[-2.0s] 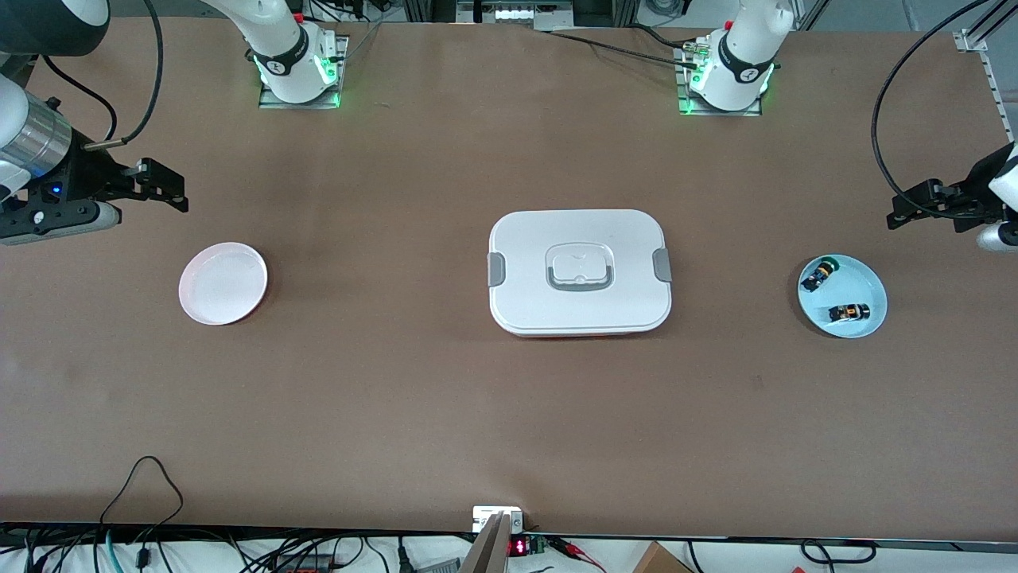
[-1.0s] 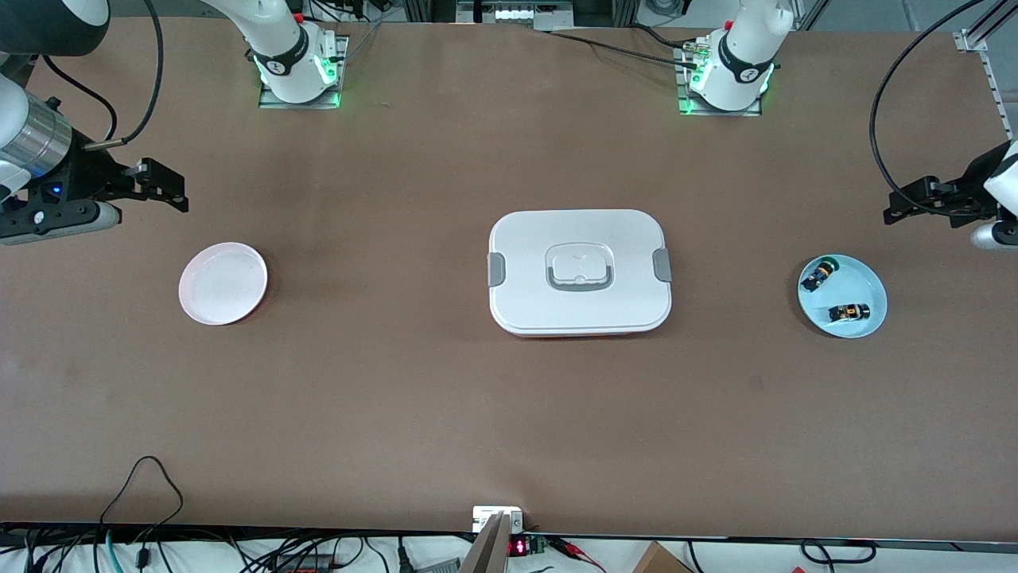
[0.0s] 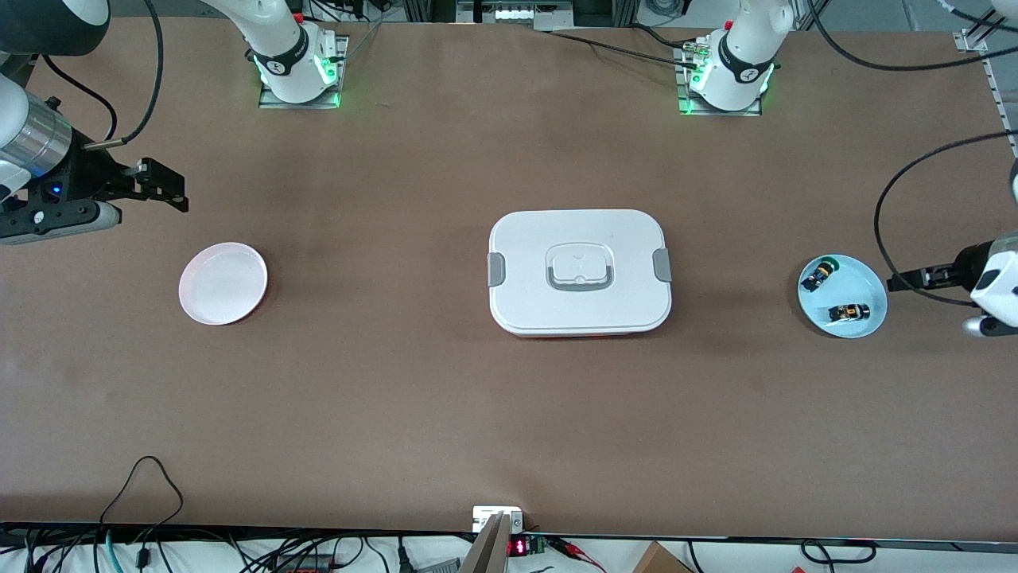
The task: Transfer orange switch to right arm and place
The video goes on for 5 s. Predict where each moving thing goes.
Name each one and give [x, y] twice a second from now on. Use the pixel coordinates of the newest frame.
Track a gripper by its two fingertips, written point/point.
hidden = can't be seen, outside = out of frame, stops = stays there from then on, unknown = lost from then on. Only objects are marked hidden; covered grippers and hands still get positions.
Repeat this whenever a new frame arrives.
orange and black switch: [849, 312] [849, 312] [849, 312] [849, 312] [848, 311] [857, 297] [826, 284] [765, 266] [706, 250] [643, 245] [577, 244]
robot's left gripper: [890, 287]/[940, 282] [858, 317]/[904, 315] [839, 316]/[882, 314] [833, 316]/[873, 314] [833, 317]/[865, 316] [853, 304]/[887, 304] [815, 281]/[842, 282] [766, 263]/[778, 273] [687, 221]/[685, 255] [648, 219]/[640, 265] [550, 227]/[548, 272]
robot's right gripper: [119, 217]/[181, 207] [119, 217]/[181, 207] [119, 217]/[181, 207] [119, 217]/[181, 207] [119, 217]/[181, 207] [119, 217]/[181, 207] [118, 217]/[180, 207] [101, 218]/[162, 211] [155, 216]/[209, 204] [309, 218]/[332, 203] [424, 235]/[433, 227]

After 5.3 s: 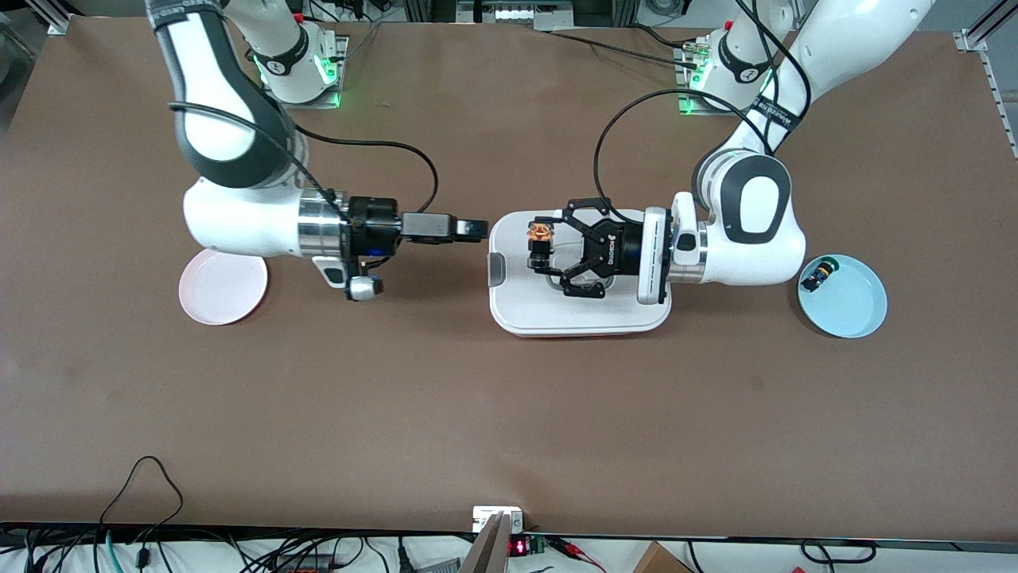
orange and black switch: [539, 244] [538, 244] [536, 244] [536, 244] [536, 244] [535, 245] [499, 257] [419, 256] [308, 243] [236, 254] [236, 267]
robot's left gripper: [535, 223]/[533, 268] [530, 224]/[529, 268] [529, 223]/[529, 268] [529, 223]/[528, 268] [529, 224]/[529, 269] [534, 219]/[533, 276] [556, 219]/[552, 279] [597, 201]/[591, 257] [657, 199]/[661, 244] [728, 206]/[761, 240] [813, 219]/[872, 238]
robot's right gripper: [481, 236]/[489, 231] [508, 249]/[514, 247] [537, 244]/[541, 247] [541, 247]/[544, 249] [545, 249]/[547, 250] [545, 250]/[546, 250] [522, 259]/[522, 259] [433, 262]/[435, 259] [312, 248]/[321, 243] [227, 264]/[245, 259] [227, 277]/[243, 274]

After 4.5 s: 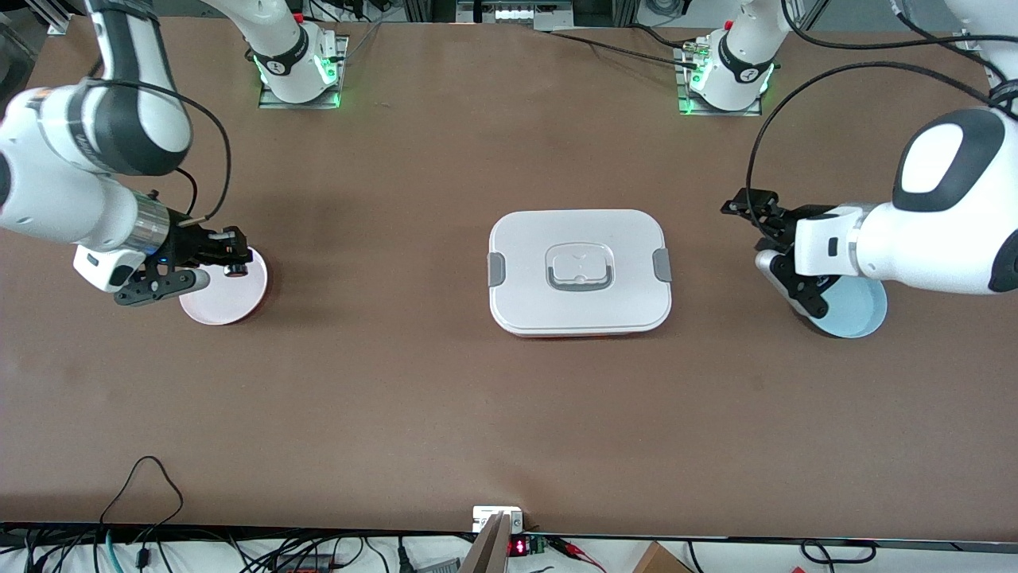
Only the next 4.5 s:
orange and black switch: [235, 253] [236, 266] [237, 279] stops
robot's left gripper: [726, 207]/[757, 241] [809, 218]/[866, 238] [858, 217]/[925, 223] stops
robot's right gripper: [228, 262]/[246, 258] [227, 277]/[244, 274] [222, 284]/[239, 282] [212, 284]/[244, 279] [150, 273]/[204, 263] [100, 222]/[164, 208] [103, 225]/[167, 211] [97, 226]/[162, 211] stops

